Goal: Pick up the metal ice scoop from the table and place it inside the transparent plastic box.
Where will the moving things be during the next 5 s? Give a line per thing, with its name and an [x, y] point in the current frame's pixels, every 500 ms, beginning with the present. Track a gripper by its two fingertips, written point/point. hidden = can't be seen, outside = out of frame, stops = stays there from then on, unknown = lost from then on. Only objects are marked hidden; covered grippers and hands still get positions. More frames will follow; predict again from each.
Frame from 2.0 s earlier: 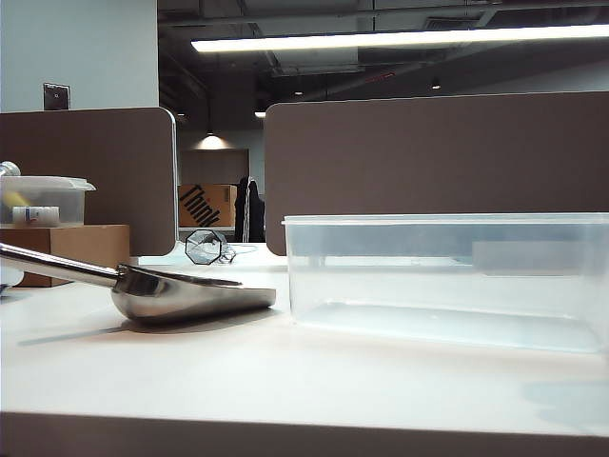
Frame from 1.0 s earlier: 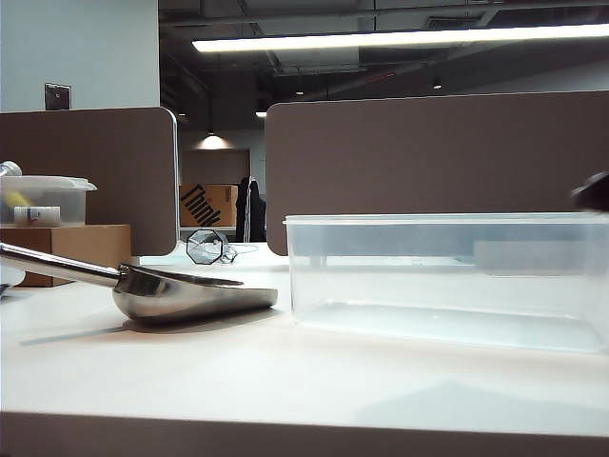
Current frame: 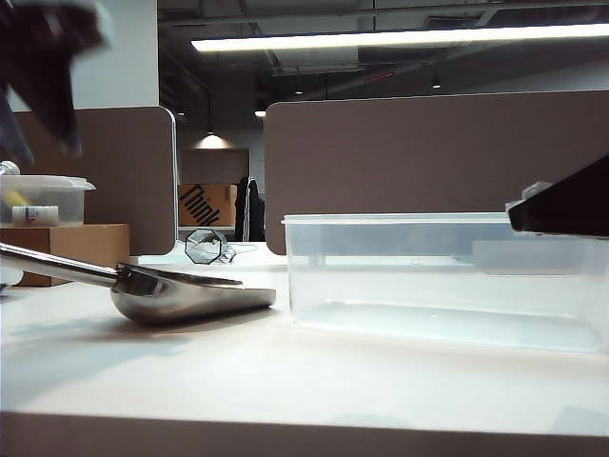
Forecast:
metal ice scoop: [157, 290] [157, 290] [157, 290] [145, 290] [168, 231] [255, 97] [376, 81] [435, 156] [481, 163] [485, 200] [461, 244]
robot's left gripper: [19, 162]/[66, 153] [25, 287]/[67, 285] [39, 315]/[66, 313] [49, 314]/[56, 313] [71, 264]/[77, 264] [169, 114]/[172, 114] [271, 134]/[270, 137] [327, 179]/[324, 185] [368, 180]/[366, 187] [366, 220]/[364, 227] [362, 214]/[359, 226]
robot's right gripper: [515, 217]/[515, 217] [516, 217]/[516, 217] [516, 217]/[516, 217] [516, 217]/[516, 217] [516, 217]/[516, 217] [542, 154]/[542, 154] [595, 147]/[595, 147] outside stops

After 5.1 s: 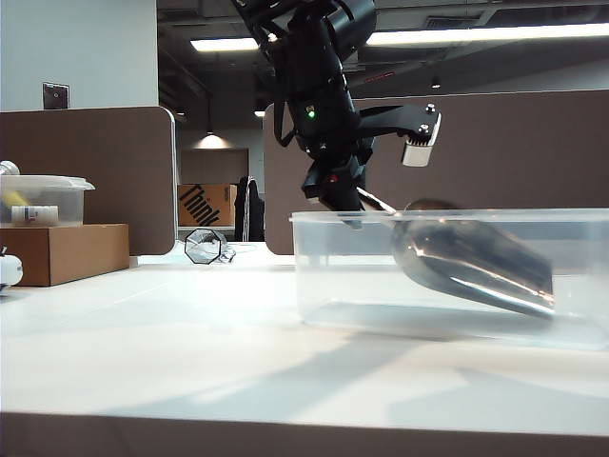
metal ice scoop: [455, 254] [457, 266] [460, 285] stops
transparent plastic box: [460, 275] [455, 276] [443, 275] [438, 275] stops
robot's left gripper: [364, 212]/[359, 226] [353, 201]/[348, 224] [302, 200]/[300, 223] [306, 109]/[307, 110] outside outside outside outside outside outside outside

